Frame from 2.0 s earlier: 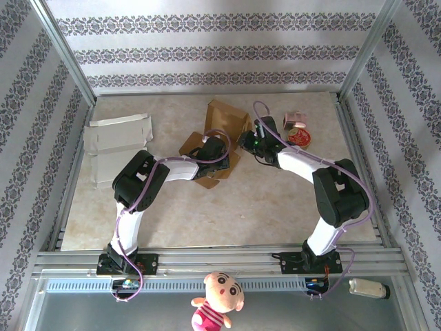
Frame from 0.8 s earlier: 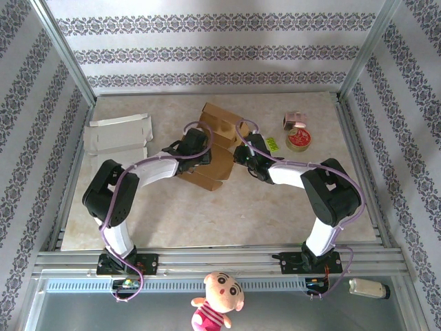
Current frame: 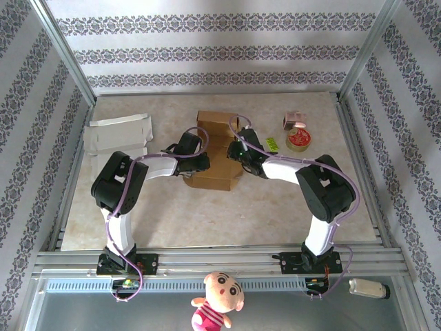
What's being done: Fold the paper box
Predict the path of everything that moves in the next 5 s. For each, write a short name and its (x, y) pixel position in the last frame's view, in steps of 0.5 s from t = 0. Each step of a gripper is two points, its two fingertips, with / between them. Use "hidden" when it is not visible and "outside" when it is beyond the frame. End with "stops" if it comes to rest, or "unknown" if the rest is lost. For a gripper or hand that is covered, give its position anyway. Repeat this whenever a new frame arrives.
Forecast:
brown cardboard box: (214, 151) (212, 152) (213, 151) (213, 151) (213, 151) (212, 150) (211, 149) (211, 148) (213, 147) (217, 163) (220, 179)
robot's left gripper: (206, 165)/(208, 165) (209, 166)/(211, 165) (208, 162)/(212, 161) (184, 124)/(194, 121) (170, 128)/(185, 120) (179, 127)/(191, 120) (181, 126)/(193, 120) (183, 126)/(193, 120) (182, 127)/(193, 120) (170, 128)/(184, 118) (176, 137)/(192, 129)
robot's right gripper: (231, 148)/(233, 149) (223, 147)/(229, 149) (223, 145)/(231, 146) (251, 122)/(261, 120) (246, 129)/(253, 118) (238, 132)/(242, 121) (228, 131)/(231, 119) (217, 129)/(220, 115) (212, 118)/(215, 111) (210, 122)/(210, 122) (225, 145)/(225, 145)

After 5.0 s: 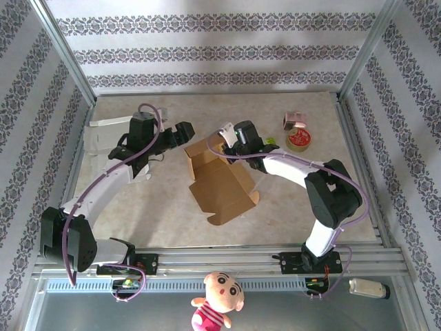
brown cardboard box: (220, 179) (219, 178) (216, 177) (212, 177) (242, 141) (236, 150) (232, 157) (232, 159) (232, 159) (231, 159) (228, 152)
robot's left gripper: (176, 137)/(192, 130) (180, 143)/(197, 136) (179, 145)/(197, 138) (179, 145)/(197, 138) (166, 136)/(186, 131) (158, 144)/(179, 139) (163, 146)/(184, 141) (184, 136)/(202, 133) (195, 132)/(210, 130) (208, 135)/(213, 134) (209, 130)/(209, 130)
robot's right gripper: (225, 145)/(225, 145) (220, 149)/(226, 146) (220, 147)/(222, 146) (221, 148)/(221, 147) (231, 106)/(231, 106) (212, 177)/(206, 172) (215, 160)/(216, 136) (260, 132)/(275, 139) (258, 139)/(262, 142) (258, 138)/(260, 139) (246, 134)/(249, 134)

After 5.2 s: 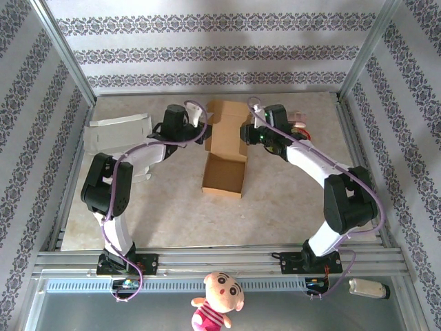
brown cardboard box: (227, 148) (230, 148) (232, 151) (231, 152) (235, 152) (239, 154) (239, 154) (238, 153) (232, 152) (236, 155) (238, 159)
robot's left gripper: (211, 127)/(213, 128) (213, 127)/(214, 128) (218, 128)/(219, 128) (218, 128)/(219, 129) (213, 130)/(219, 136) (208, 128)/(217, 137) (209, 116)/(220, 131) (216, 127)/(217, 129) (218, 129)/(219, 129) (218, 137)/(218, 137) (221, 138)/(222, 138)
robot's right gripper: (240, 131)/(243, 131) (238, 138)/(252, 132) (240, 117)/(257, 98) (241, 124)/(246, 118) (237, 123)/(237, 122) (236, 126)/(237, 125) (237, 127)/(237, 126) (236, 127)/(236, 125) (233, 126)/(234, 125) (229, 129)/(240, 115) (246, 138)/(266, 125)

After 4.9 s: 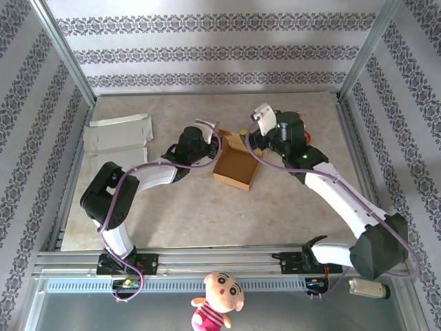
brown cardboard box: (238, 159) (239, 159) (240, 159) (237, 154) (239, 142) (240, 140) (238, 139) (237, 141) (237, 143) stops
robot's left gripper: (221, 138)/(221, 138) (221, 138)/(222, 138) (222, 138)/(222, 138) (222, 137)/(222, 137) (219, 127)/(220, 127) (219, 126)/(220, 126) (221, 122)/(222, 122) (221, 124)/(222, 124) (220, 134)/(221, 134) (215, 149)/(222, 149) (211, 155)/(222, 155)
robot's right gripper: (244, 131)/(264, 117) (253, 149)/(274, 139) (262, 147)/(267, 145) (261, 139)/(262, 139) (256, 120)/(256, 120) (255, 123)/(255, 123) (256, 127)/(256, 127) (256, 129)/(257, 129) (255, 134)/(256, 134) (247, 150)/(257, 149) (246, 155)/(263, 152)

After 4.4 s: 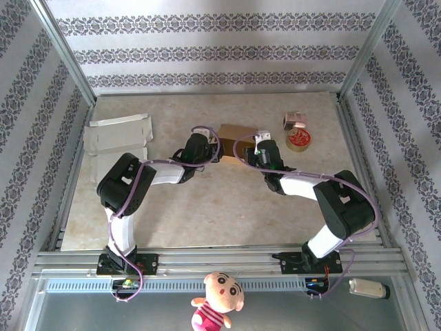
brown cardboard box: (236, 145) (236, 145) (235, 145) (235, 146) (235, 147) (235, 149) (235, 150) (235, 153) (237, 153) (244, 149) (247, 148)
robot's left gripper: (216, 147)/(221, 147) (211, 155)/(223, 155) (199, 137)/(211, 136) (214, 131)/(222, 128) (214, 153)/(220, 148) (212, 145)/(221, 140) (211, 154)/(218, 151) (208, 152)/(217, 149) (207, 153)/(219, 148) (213, 146)/(226, 137) (222, 138)/(235, 130)
robot's right gripper: (248, 148)/(256, 147) (246, 155)/(263, 152) (263, 137)/(281, 138) (256, 130)/(265, 137) (248, 148)/(254, 152) (251, 143)/(261, 149) (250, 157)/(261, 161) (253, 149)/(262, 152) (254, 150)/(255, 150) (261, 153)/(261, 153) (261, 156)/(261, 157)

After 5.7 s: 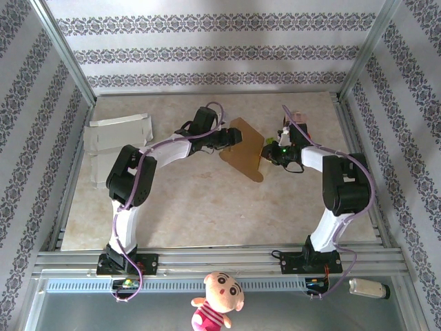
brown cardboard box: (243, 149) (232, 146) (221, 134) (224, 134) (228, 143) (225, 161) (224, 165) stops
robot's left gripper: (232, 142)/(242, 139) (222, 143)/(230, 138) (210, 138)/(216, 130) (210, 132)/(214, 123) (197, 124)/(208, 112) (149, 120)/(175, 125) (149, 136)/(173, 141) (170, 131)/(192, 140) (184, 138)/(201, 148) (185, 140)/(201, 150) (189, 145)/(206, 152)
robot's right gripper: (261, 155)/(263, 156) (243, 140)/(261, 136) (219, 160)/(231, 140) (221, 143)/(227, 132) (226, 148)/(230, 139) (222, 162)/(222, 152) (224, 170)/(224, 154) (232, 151)/(243, 134) (243, 153)/(252, 148) (246, 154)/(252, 151) (247, 154)/(249, 153)

